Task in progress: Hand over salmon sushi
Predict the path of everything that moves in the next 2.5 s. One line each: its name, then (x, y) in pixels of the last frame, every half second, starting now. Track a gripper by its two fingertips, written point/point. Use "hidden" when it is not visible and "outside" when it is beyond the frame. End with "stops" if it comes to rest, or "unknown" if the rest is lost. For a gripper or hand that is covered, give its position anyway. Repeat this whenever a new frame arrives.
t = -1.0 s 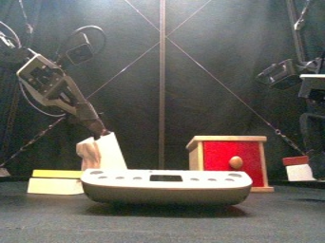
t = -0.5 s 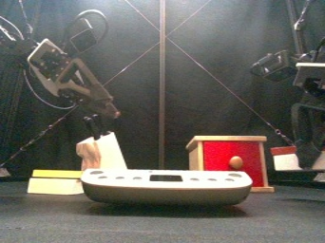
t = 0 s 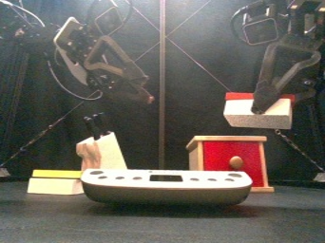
salmon sushi toy: (258, 111) (251, 104) (238, 97) (230, 91) (230, 91) (231, 94)
left gripper: (148, 78)/(153, 99) (193, 86)/(190, 106) (213, 85)/(207, 103) (214, 81)/(206, 98) (215, 82)/(209, 93) (215, 86)/(210, 96)
right gripper: (255, 113)/(256, 110) (248, 105)/(250, 104) (236, 97)/(240, 99) (227, 90)/(232, 95) (228, 90)/(233, 94) (228, 93)/(233, 98)

